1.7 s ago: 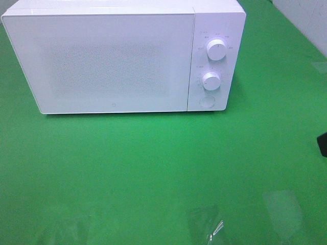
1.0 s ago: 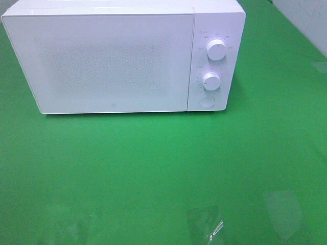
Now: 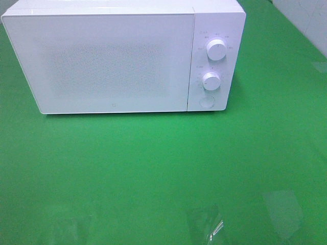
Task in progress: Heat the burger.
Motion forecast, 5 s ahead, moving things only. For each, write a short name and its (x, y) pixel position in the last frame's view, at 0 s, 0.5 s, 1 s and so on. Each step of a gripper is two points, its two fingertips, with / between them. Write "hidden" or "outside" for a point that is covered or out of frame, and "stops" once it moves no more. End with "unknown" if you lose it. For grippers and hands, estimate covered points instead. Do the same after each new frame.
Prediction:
black robot gripper: outside outside outside outside outside (282, 64)/(285, 56) (255, 81)/(257, 72) (235, 94)/(238, 88) (215, 108)/(219, 104) (214, 112)/(217, 112) (216, 115)/(218, 117)

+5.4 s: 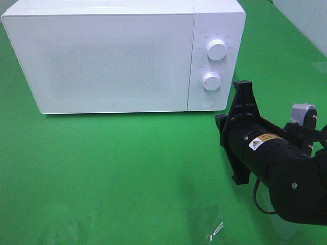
white microwave door: (106, 63) (106, 63) (106, 63) (106, 63) (106, 63) (106, 64) (90, 89) (71, 107) (59, 115) stops
black robot gripper: (219, 117)/(219, 122) (214, 106)/(215, 111) (211, 101)/(211, 105) (206, 100)/(207, 104) (205, 99)/(205, 103) (205, 99)/(205, 102) (204, 99)/(205, 103) (205, 99)/(205, 103) (207, 98)/(208, 102) (208, 105)/(209, 109) (207, 101)/(212, 116)

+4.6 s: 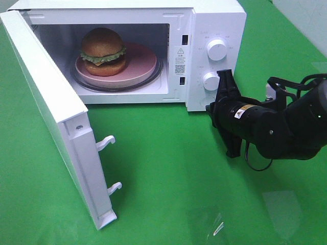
black robot gripper: (208, 106)/(209, 110) (206, 99)/(213, 117) (201, 97)/(214, 123) (202, 93)/(210, 111) (215, 70)/(218, 92) (207, 61)/(211, 87) (186, 64)/(191, 91) (166, 68)/(171, 95) (151, 71)/(157, 99) (143, 74)/(148, 101) (135, 75)/(138, 100)

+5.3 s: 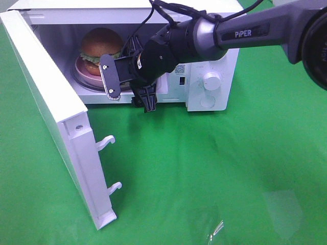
burger with lettuce: (103, 52) (103, 52) (103, 52) (106, 55) (109, 60) (108, 68) (107, 77) (113, 81) (130, 83) (146, 84) (181, 92)
pink plate: (116, 65) (116, 65) (116, 65) (120, 67) (123, 71) (124, 79) (125, 86) (133, 91) (150, 94) (168, 98) (205, 108)
black robot gripper: (132, 75)/(135, 100) (129, 77)/(131, 100) (127, 79)/(128, 93) (128, 83)/(129, 90) (132, 89)/(133, 95) (134, 97)/(136, 103) (137, 106)/(140, 113) (145, 113)/(149, 121) (163, 119)/(168, 128) (181, 124)/(186, 134) (220, 139)/(226, 151)

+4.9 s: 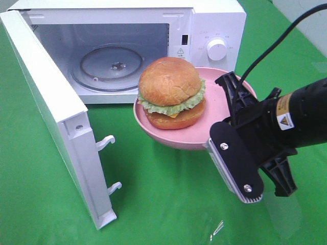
burger with lettuce: (172, 93) (221, 86) (301, 66) hidden hidden hidden hidden hidden hidden hidden hidden
pink plate: (196, 108) (244, 108) (324, 93) hidden hidden hidden hidden hidden hidden hidden (326, 164)
black robot gripper: (209, 138)/(215, 149) (263, 145)/(269, 158) (326, 127)/(326, 139) (326, 132)/(326, 144) (326, 138)/(326, 150) (326, 145)/(326, 156) (326, 154)/(326, 164) (326, 162)/(326, 171) (316, 156)/(316, 167) (287, 124)/(294, 139) (266, 100)/(278, 118)

